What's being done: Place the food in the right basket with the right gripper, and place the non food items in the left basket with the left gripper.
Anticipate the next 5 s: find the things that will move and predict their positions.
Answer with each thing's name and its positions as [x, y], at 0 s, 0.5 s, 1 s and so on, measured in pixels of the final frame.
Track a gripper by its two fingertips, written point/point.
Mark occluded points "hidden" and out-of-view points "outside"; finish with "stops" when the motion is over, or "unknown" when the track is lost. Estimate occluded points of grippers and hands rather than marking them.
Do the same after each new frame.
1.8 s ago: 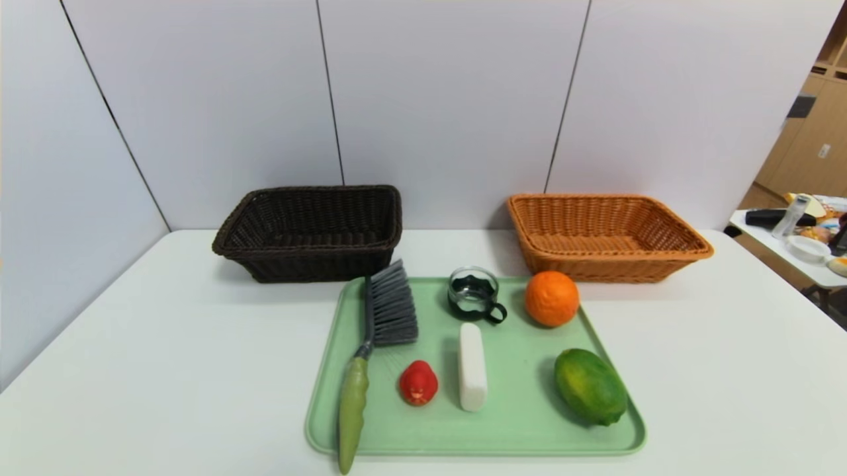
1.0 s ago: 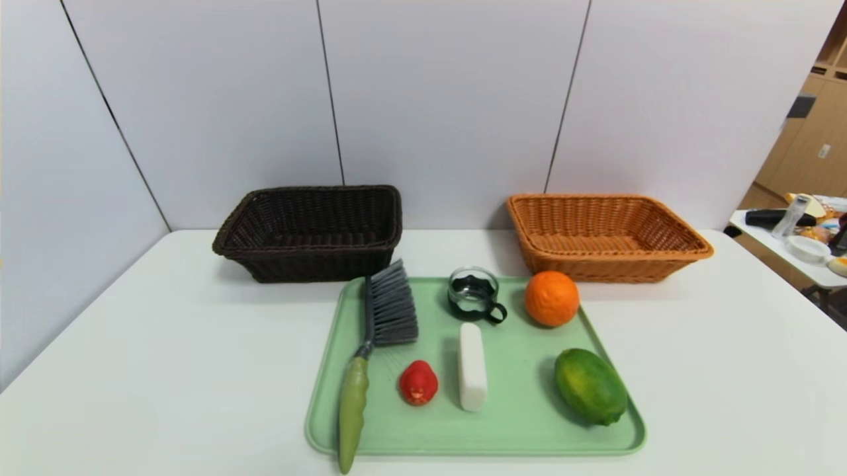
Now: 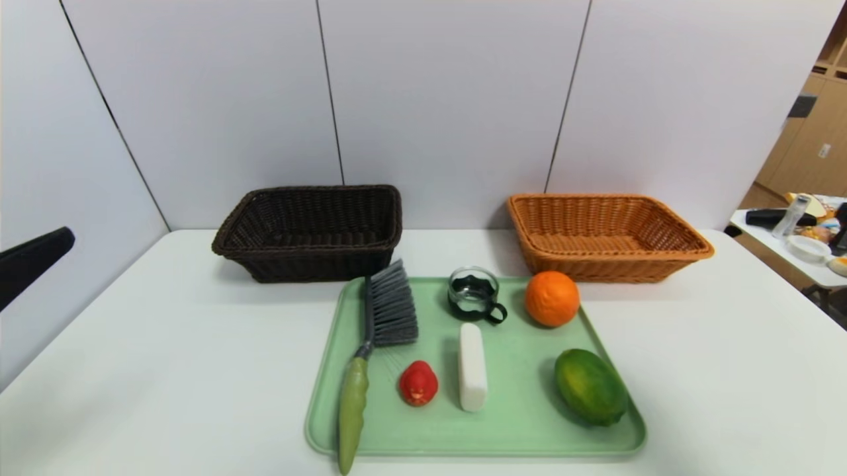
green citrus fruit: [590, 386] [590, 386] [590, 386] [590, 386] [590, 386] [593, 386] [596, 386] [618, 316] [640, 246] [659, 192] [659, 185]
left gripper: [71, 234]/[0, 212] [168, 237]/[87, 212] [177, 248]/[94, 223] [179, 259]/[94, 234] [179, 271]/[95, 245] [180, 279]/[97, 253] [181, 287]/[98, 260] [177, 290]/[92, 264] [172, 294]/[87, 267] [168, 297]/[82, 270] [165, 299]/[79, 273]
right gripper: outside [670, 189]/[675, 186] [642, 299]/[651, 295] [612, 365]/[633, 344] [581, 395]/[619, 348] [570, 398]/[607, 352] [559, 401]/[594, 357] [576, 326]/[609, 293] [593, 252]/[623, 229] [611, 193]/[637, 180] [620, 185]/[642, 175]

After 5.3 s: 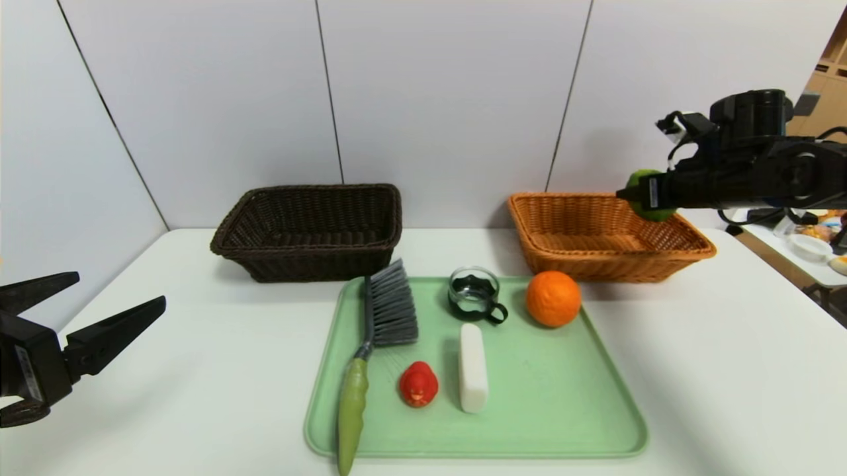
green citrus fruit: [651, 194] [638, 220] [625, 230] [627, 238] [627, 238] [627, 238] [627, 238] [627, 238] hidden hidden hidden
left gripper: [164, 301]/[78, 276] [163, 305]/[77, 280] [163, 305]/[77, 280] [163, 305]/[77, 280] [164, 304]/[78, 280] [166, 306]/[80, 281] [167, 310]/[81, 285] [168, 315]/[82, 290] stops
right gripper: [615, 194]/[638, 185] [605, 219]/[628, 209] [598, 223]/[633, 209] [606, 200]/[631, 192] [581, 180]/[609, 173] [573, 253]/[605, 235] [551, 291]/[585, 267] [532, 294]/[565, 270] [516, 300]/[552, 274] stops

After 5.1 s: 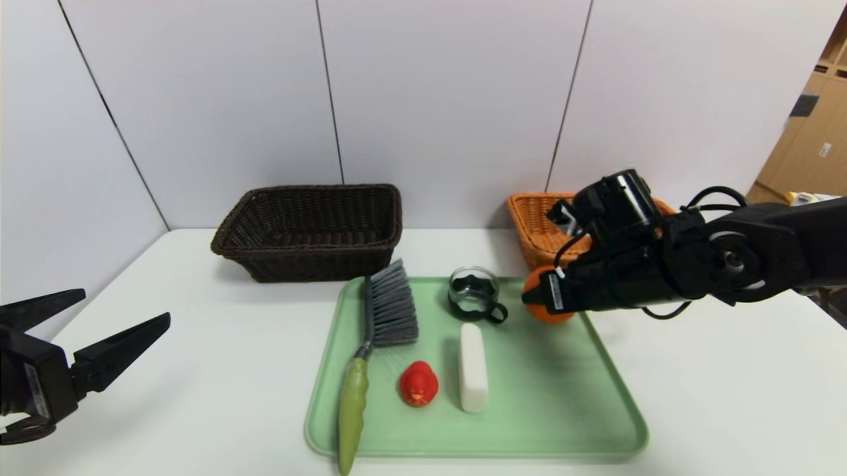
orange: [551, 295] [572, 219] [598, 183] [585, 202] [566, 227] [561, 232] [559, 233] [559, 233] [559, 233] [559, 233] hidden
right gripper: [521, 297]/[548, 276] [538, 226]/[565, 209] [565, 188]/[590, 176] [555, 207]/[582, 193] [541, 231]/[570, 217] [537, 235]/[572, 219] [538, 228]/[575, 212] [551, 193]/[587, 181] [524, 204]/[564, 191] [479, 269]/[530, 252] [456, 327]/[513, 306]

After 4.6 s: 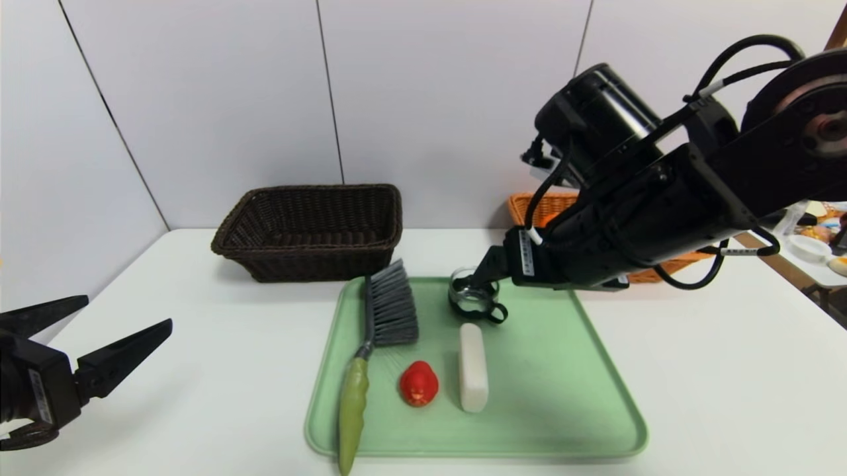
white rectangular bar: [472, 366] [472, 366] [472, 366] [472, 366] [473, 366] [479, 356] hidden hidden [380, 170] [367, 189] [356, 212]
right gripper: [470, 284]/[523, 267] [452, 338]/[510, 315] [441, 351]/[500, 331] [433, 360]/[493, 342] [442, 359]/[493, 345] [458, 346]/[484, 340] [447, 282]/[473, 275] [406, 201]/[432, 195] [363, 178]/[387, 171] [351, 199]/[375, 191] [346, 205]/[379, 197]

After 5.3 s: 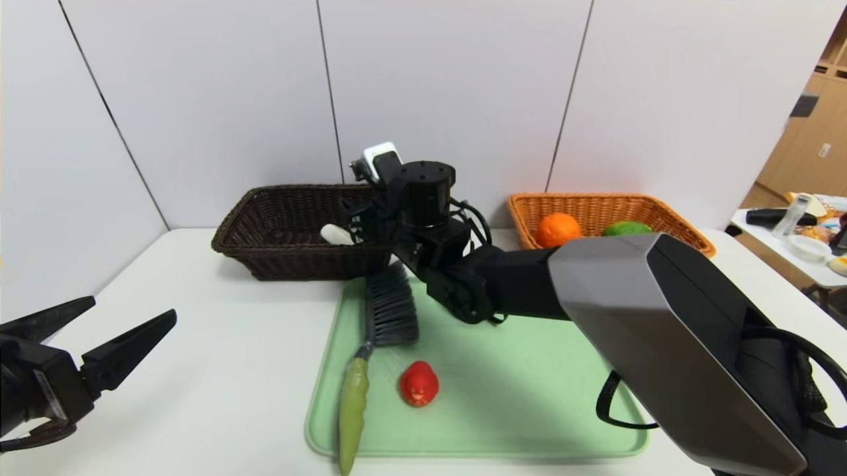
glass cup with black handle: [474, 295] [474, 295] [474, 295] [474, 295] [474, 295] [474, 295] [474, 295] [474, 295] [476, 294] [477, 269] [475, 221]
right gripper: [340, 201]/[388, 193] [348, 163]/[398, 153] [400, 176]/[454, 159] [455, 194]/[513, 169] [469, 239]/[526, 210] [474, 291]/[526, 259] [468, 319]/[519, 287] [452, 309]/[502, 281] [449, 303]/[494, 278] [448, 281]/[492, 257] [442, 234]/[490, 212]

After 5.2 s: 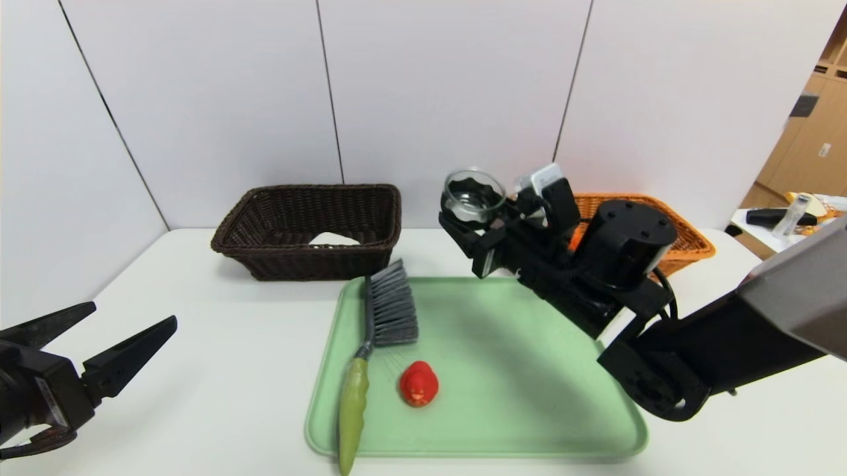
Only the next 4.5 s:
glass cup with black handle: [474, 201] [423, 167] [366, 186] [355, 204] [360, 209] [364, 211] [371, 223] stops
left gripper: [176, 321]/[95, 305] [175, 316]/[94, 301] [175, 316]/[94, 300] [176, 317]/[95, 303] [176, 317]/[95, 303] [175, 316]/[94, 302] [175, 316]/[94, 301] [174, 307]/[92, 292] [199, 288]/[121, 268] [257, 252]/[185, 231]
right gripper: [439, 216]/[490, 194] [393, 187]/[443, 167] [343, 202]/[385, 184] [333, 220]/[373, 200] [338, 223]/[378, 205] [341, 223]/[381, 206] [336, 219]/[386, 200] [391, 173]/[439, 155] [534, 168]/[599, 149] [656, 201]/[738, 184]

